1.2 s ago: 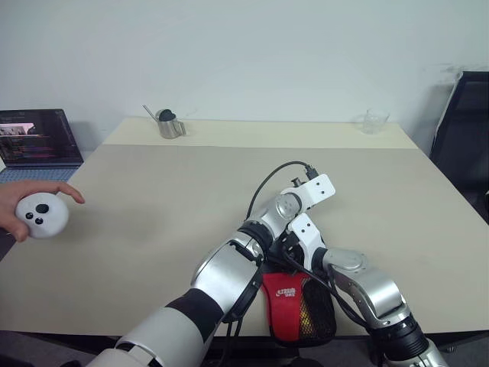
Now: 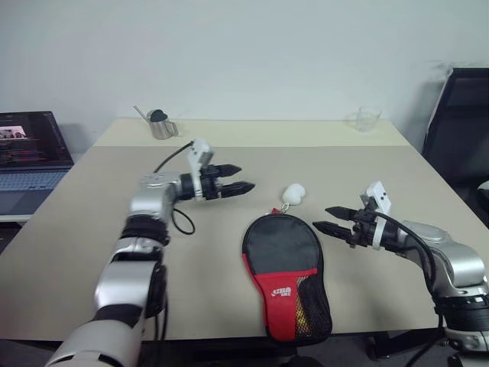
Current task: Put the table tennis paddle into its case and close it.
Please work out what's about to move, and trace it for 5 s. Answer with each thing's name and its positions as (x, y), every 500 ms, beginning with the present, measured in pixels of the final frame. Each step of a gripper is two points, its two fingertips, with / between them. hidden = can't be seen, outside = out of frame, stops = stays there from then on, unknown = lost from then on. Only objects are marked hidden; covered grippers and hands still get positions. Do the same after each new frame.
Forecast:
white heart-shaped zipper charm: (294, 194) (294, 194) (292, 194) (288, 193) (289, 194) (306, 192) (329, 195) (347, 224) (352, 264) (351, 298) (346, 331)
left gripper: (242, 169)/(255, 185) (241, 197)/(253, 220) (272, 213)/(287, 233) (285, 223)/(298, 237) (286, 228)/(297, 239) (286, 230)/(296, 239) (286, 231)/(296, 240) (286, 232)/(296, 241) stops
right gripper: (325, 209)/(312, 223) (315, 187)/(302, 195) (292, 187)/(288, 195) (284, 191)/(281, 195) (288, 191)/(285, 195) (306, 189)/(303, 195) (330, 192)/(326, 200) (349, 219)/(345, 227) (359, 258)/(355, 266) (361, 297)/(358, 306) (357, 330)/(357, 342)

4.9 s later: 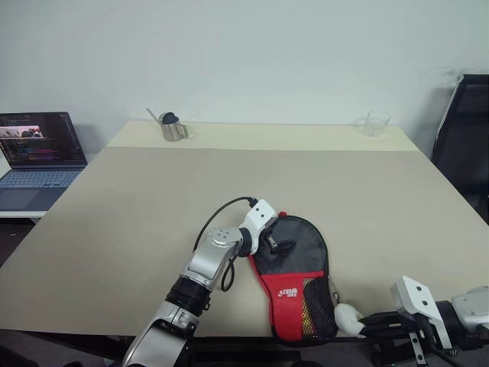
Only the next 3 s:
white heart-shaped zipper charm: (348, 320) (343, 347) hidden (344, 359) (314, 352) (319, 347) (319, 350)
left gripper: (287, 235)/(296, 244) (285, 234)/(295, 245) (283, 233)/(292, 247) (282, 232)/(291, 247) (251, 219)/(261, 247) (185, 207)/(188, 238) (164, 214)/(167, 243)
right gripper: (358, 320)/(358, 332) (354, 345)/(355, 358) outside outside (362, 259)/(371, 303) (401, 215)/(402, 248) (424, 207)/(422, 237)

